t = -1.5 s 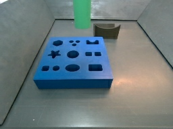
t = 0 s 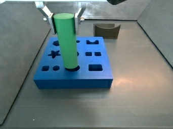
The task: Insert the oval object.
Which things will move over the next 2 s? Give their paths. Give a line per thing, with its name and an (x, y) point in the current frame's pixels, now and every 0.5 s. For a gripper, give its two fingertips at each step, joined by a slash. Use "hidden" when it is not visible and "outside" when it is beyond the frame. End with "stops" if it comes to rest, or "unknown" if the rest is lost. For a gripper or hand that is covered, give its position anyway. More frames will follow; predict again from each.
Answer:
green oval peg: (68, 40) (70, 46) (71, 52) (71, 57) (71, 60)
robot gripper: (55, 34)/(77, 34) (58, 39)/(80, 39) (60, 46)/(81, 46) (61, 51)/(80, 52) (60, 54)/(80, 55)

